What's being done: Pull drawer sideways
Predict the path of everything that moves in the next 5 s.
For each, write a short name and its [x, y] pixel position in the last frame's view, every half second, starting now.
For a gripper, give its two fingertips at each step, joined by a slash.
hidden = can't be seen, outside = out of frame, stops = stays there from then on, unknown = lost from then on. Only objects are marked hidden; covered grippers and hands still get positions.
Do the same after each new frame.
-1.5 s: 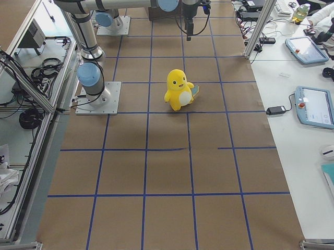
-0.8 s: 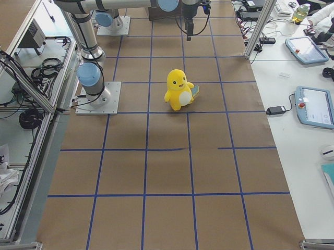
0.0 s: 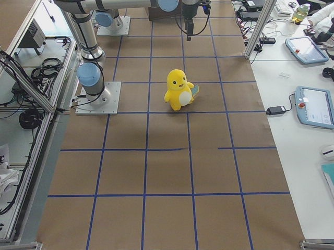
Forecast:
robot's left gripper: outside outside outside/[178, 2] [172, 2]/[171, 12] [167, 1]/[165, 13] outside/[168, 7] outside/[171, 8] outside/[172, 7] outside/[171, 4] outside/[171, 1] outside/[172, 0]

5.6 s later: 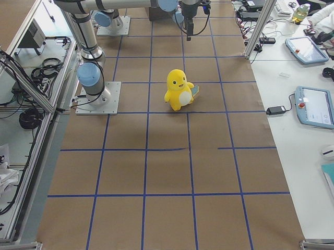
robot's left gripper: outside/[174, 1] outside/[174, 2] [176, 0]/[175, 3] [176, 1]/[175, 4] [176, 2]/[175, 5] [177, 3]/[176, 6] [177, 4]/[176, 7] [177, 4]/[177, 7] [178, 2]/[176, 10] [176, 3]/[175, 16] outside/[177, 12]

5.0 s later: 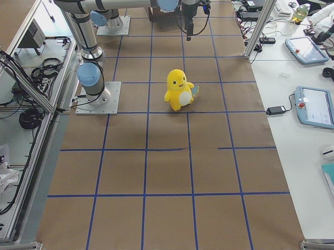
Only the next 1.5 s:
robot's left gripper: outside/[177, 11] outside/[175, 1] outside outside

